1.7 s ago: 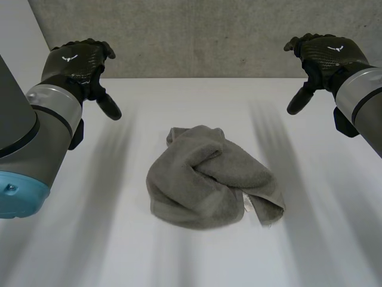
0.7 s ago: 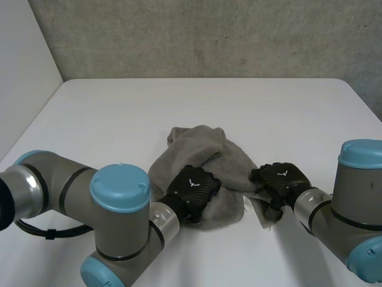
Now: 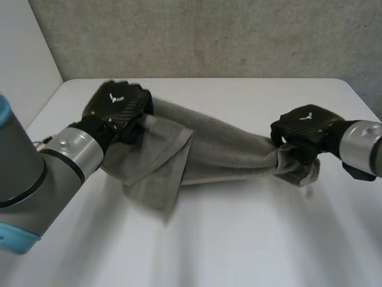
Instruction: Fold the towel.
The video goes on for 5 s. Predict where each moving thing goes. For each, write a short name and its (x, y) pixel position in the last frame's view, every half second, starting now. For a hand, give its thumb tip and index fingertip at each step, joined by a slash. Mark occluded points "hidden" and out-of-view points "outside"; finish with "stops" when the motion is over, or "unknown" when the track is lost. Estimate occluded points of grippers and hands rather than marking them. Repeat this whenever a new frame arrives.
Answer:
gray towel: (194, 152) (194, 148) (196, 150) (199, 161) (200, 162) (200, 163) (200, 163) (199, 161) (190, 151) (185, 154) (183, 114)
left hand: (135, 138)/(149, 117) (141, 144)/(152, 125) (132, 151)/(139, 126) (101, 160)/(104, 115) (145, 185)/(165, 132) (172, 199)/(193, 158) (177, 202)/(191, 179) (160, 197)/(171, 177) (122, 164)/(132, 145) (104, 143)/(113, 128) (109, 107)/(120, 93)
right hand: (297, 158)/(277, 142) (281, 144)/(264, 125) (271, 140)/(255, 120) (270, 151)/(251, 132) (266, 157)/(248, 138) (265, 160)/(246, 141) (265, 162)/(246, 143) (268, 161)/(249, 141) (283, 146)/(265, 128) (289, 138)/(272, 122) (276, 113)/(260, 94)

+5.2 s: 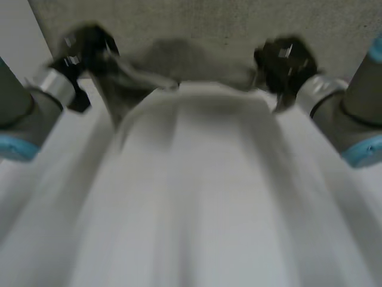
gray towel: (178, 77) (196, 148) (190, 150) (184, 152) (183, 154) (183, 154) (183, 155) (183, 155) (183, 154) (187, 147) (196, 155)
left hand: (105, 71)/(116, 56) (126, 164)/(134, 152) (103, 167)/(110, 132) (103, 194)/(125, 145) (113, 204)/(132, 168) (119, 211)/(137, 182) (118, 212)/(136, 184) (116, 214)/(133, 187) (115, 201)/(129, 177) (88, 154)/(97, 135) (82, 151)/(88, 135)
right hand: (273, 88)/(259, 67) (276, 167)/(260, 148) (269, 174)/(252, 155) (269, 176)/(252, 157) (269, 179)/(252, 159) (269, 181)/(251, 162) (269, 183)/(251, 163) (269, 185)/(251, 165) (269, 184)/(251, 164) (294, 168)/(275, 147) (306, 171)/(289, 152)

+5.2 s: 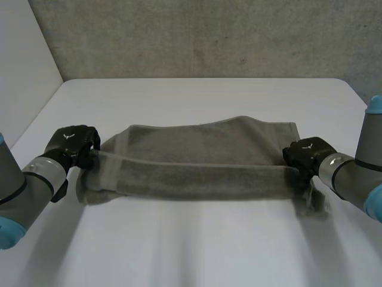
gray towel: (199, 163) (198, 163) (199, 136) (198, 125) (188, 101) (201, 139) (200, 147) (202, 152) (205, 153) (210, 154) (209, 156)
left hand: (90, 164)/(97, 149) (82, 157)/(88, 140) (49, 106)/(57, 82) (85, 89)/(90, 76) (83, 86)/(88, 70) (60, 122)/(67, 101) (91, 122)/(96, 106) (97, 136)/(98, 100) (94, 150)/(93, 106) (101, 154)/(101, 107) (100, 154)/(100, 106)
right hand: (303, 179)/(288, 163) (319, 194)/(303, 176) (358, 142)/(330, 121) (310, 94)/(296, 76) (307, 113)/(293, 94) (329, 133)/(313, 111) (293, 132)/(279, 115) (297, 146)/(279, 104) (305, 173)/(294, 136) (287, 181)/(281, 151) (231, 176)/(220, 146)

